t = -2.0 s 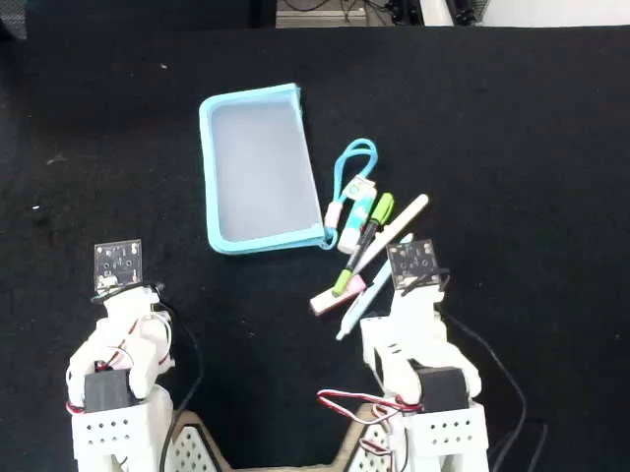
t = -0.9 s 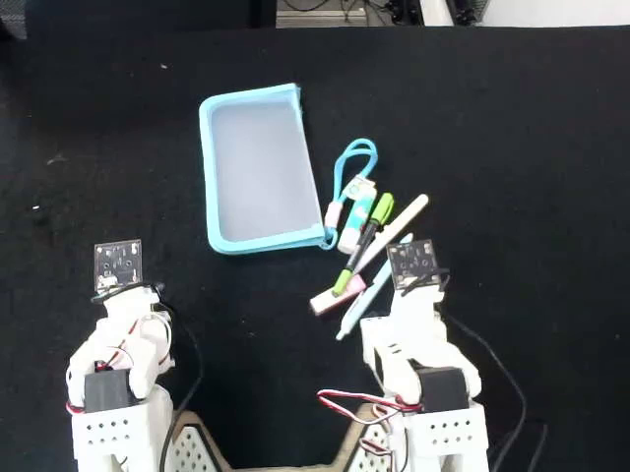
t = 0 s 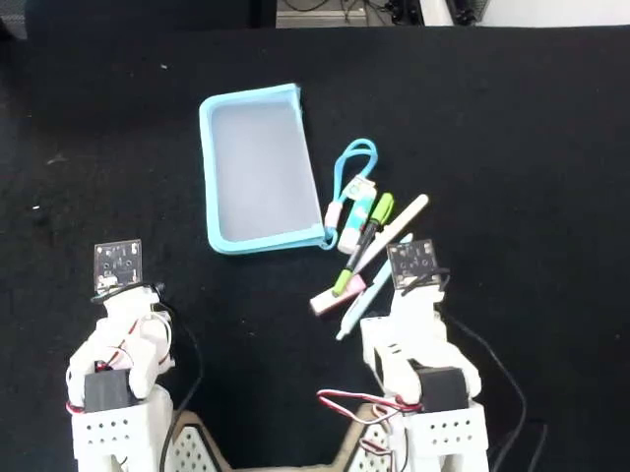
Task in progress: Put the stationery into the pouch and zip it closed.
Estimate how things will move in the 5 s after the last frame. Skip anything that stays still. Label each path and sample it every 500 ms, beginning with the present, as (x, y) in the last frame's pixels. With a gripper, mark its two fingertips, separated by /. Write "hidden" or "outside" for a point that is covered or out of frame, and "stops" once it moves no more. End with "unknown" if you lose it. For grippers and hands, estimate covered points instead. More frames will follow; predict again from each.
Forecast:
left gripper: (137, 307)/(148, 308) (137, 307)/(148, 308) (122, 253)/(133, 252) (91, 222)/(99, 221) (89, 217)/(104, 213) (94, 219)/(117, 211) (99, 221)/(131, 209) (101, 223)/(132, 211) (102, 224)/(133, 212) stops
right gripper: (393, 317)/(404, 315) (393, 317)/(404, 315) (393, 317)/(404, 315) (361, 323)/(372, 319) (372, 290)/(389, 283) (394, 247)/(419, 237) (415, 204)/(449, 191) (389, 187)/(426, 178) (370, 172)/(406, 162) (363, 175)/(392, 164) (371, 176)/(382, 171)

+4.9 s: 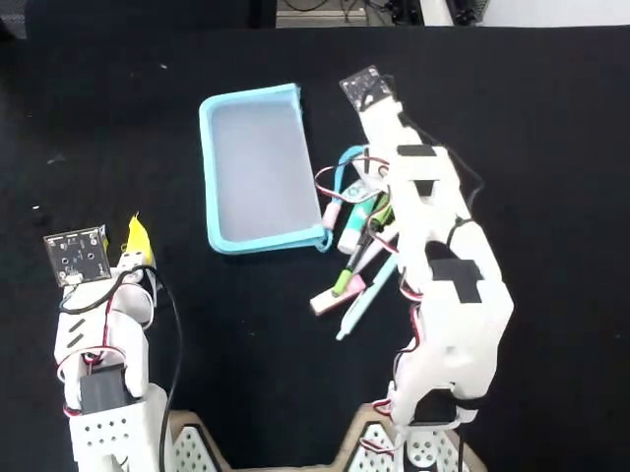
translucent pouch with blue trim: (261, 170) (261, 170) (261, 170) (261, 170) (261, 170) (261, 170) (261, 170) (261, 170) (274, 185) (278, 198) (278, 198)
right gripper: (371, 175)/(382, 170) (370, 180)/(380, 175) (370, 230)/(380, 225) (373, 275)/(382, 267) (375, 283)/(386, 274) (358, 281)/(371, 269) (341, 279)/(356, 265) (333, 276)/(343, 267) (360, 274)/(370, 266) (368, 290)/(378, 282) (357, 284)/(375, 270)

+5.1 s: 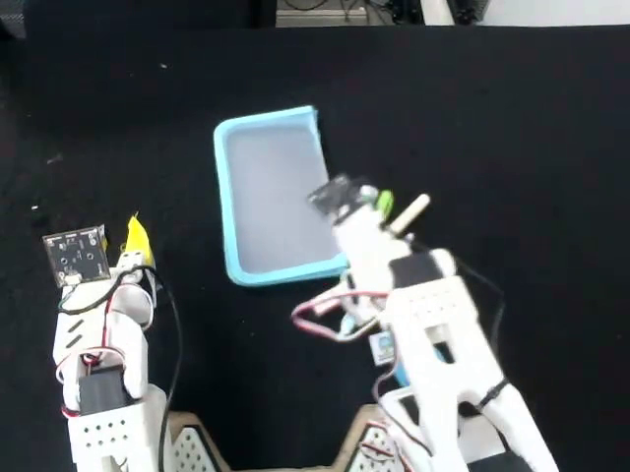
translucent pouch with blue trim: (278, 198) (278, 198) (278, 198) (278, 198) (279, 192) (280, 185) (260, 182) (241, 182) (239, 186) (237, 190) (224, 194)
left gripper: (103, 225)/(134, 215) (104, 225)/(135, 215) (104, 225)/(135, 215) (104, 225)/(135, 215) (104, 225)/(135, 215) (104, 225)/(135, 215) (104, 225)/(135, 215) (112, 227)/(144, 218) (136, 232)/(172, 228) (160, 237)/(201, 237) (182, 241)/(222, 246)
right gripper: (355, 283)/(374, 268) (350, 280)/(372, 262) (352, 282)/(370, 266) (354, 278)/(365, 269) (353, 266)/(362, 258) (352, 250)/(361, 243) (312, 243)/(321, 236) (271, 232)/(279, 225) (255, 207)/(263, 200) (238, 182)/(247, 175) (207, 186)/(216, 177)

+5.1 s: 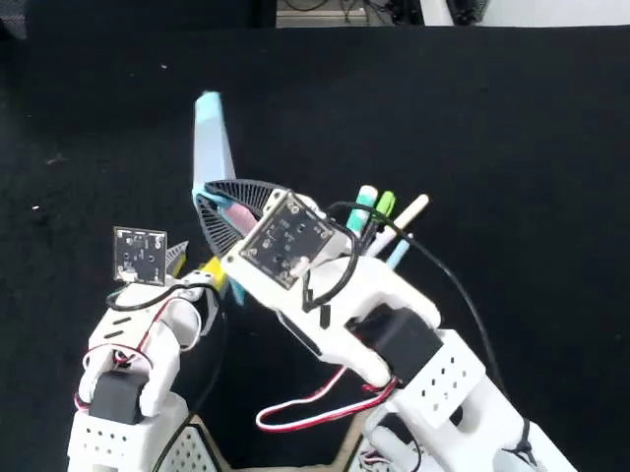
translucent pouch with blue trim: (218, 195) (219, 187) (244, 197) (255, 207) (266, 218) (264, 224) stops
left gripper: (188, 242)/(226, 248) (176, 241)/(214, 244) (165, 239)/(206, 237) (122, 238)/(160, 226) (79, 238)/(114, 215) stops
right gripper: (196, 194)/(205, 184) (216, 248)/(222, 239) (246, 288)/(252, 279) (261, 301)/(268, 292) (277, 314)/(285, 305) (275, 312)/(301, 293) (286, 317)/(319, 292) (285, 324)/(308, 304) (299, 291)/(333, 270) (281, 309)/(310, 289) (276, 319)/(302, 298)

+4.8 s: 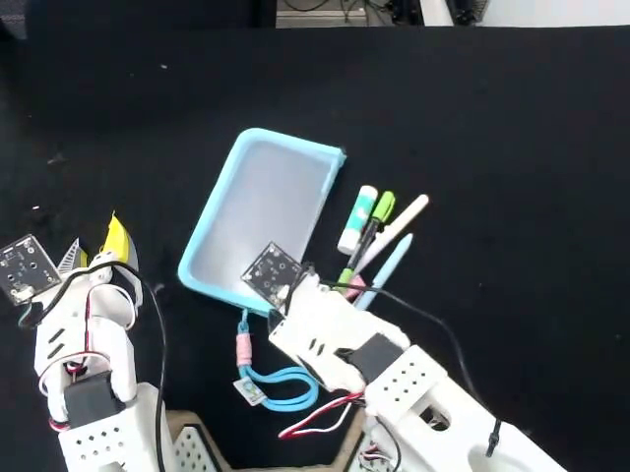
translucent pouch with blue trim: (261, 223) (261, 223) (261, 218) (260, 195) (261, 179) (263, 181) (265, 183) (263, 181) (265, 187) (266, 194) (268, 199)
right gripper: (274, 317)/(301, 296) (279, 321)/(303, 301) (279, 314)/(304, 294) (284, 284)/(309, 267) (288, 268)/(315, 252) (279, 283)/(305, 267) (271, 292)/(298, 277) (274, 285)/(300, 272) (286, 284)/(309, 268) (285, 292)/(307, 273) (285, 300)/(305, 281)

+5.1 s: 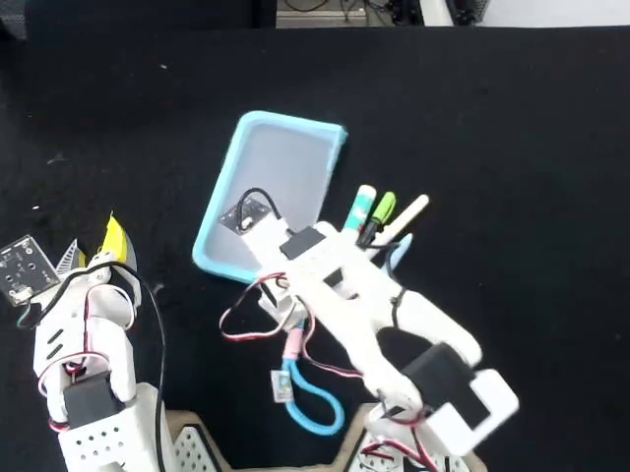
translucent pouch with blue trim: (269, 201) (270, 205) (270, 202) (281, 189) (289, 181) (289, 181) (288, 181) (288, 181) (288, 181) (288, 181) (290, 173)
right gripper: (285, 302)/(304, 283) (290, 307)/(304, 293) (292, 300)/(303, 290) (320, 278)/(331, 270) (350, 266)/(361, 258) (357, 265)/(371, 256) (350, 265)/(372, 251) (348, 266)/(370, 252) (351, 267)/(368, 257) (354, 269)/(365, 262) (355, 251)/(365, 244)

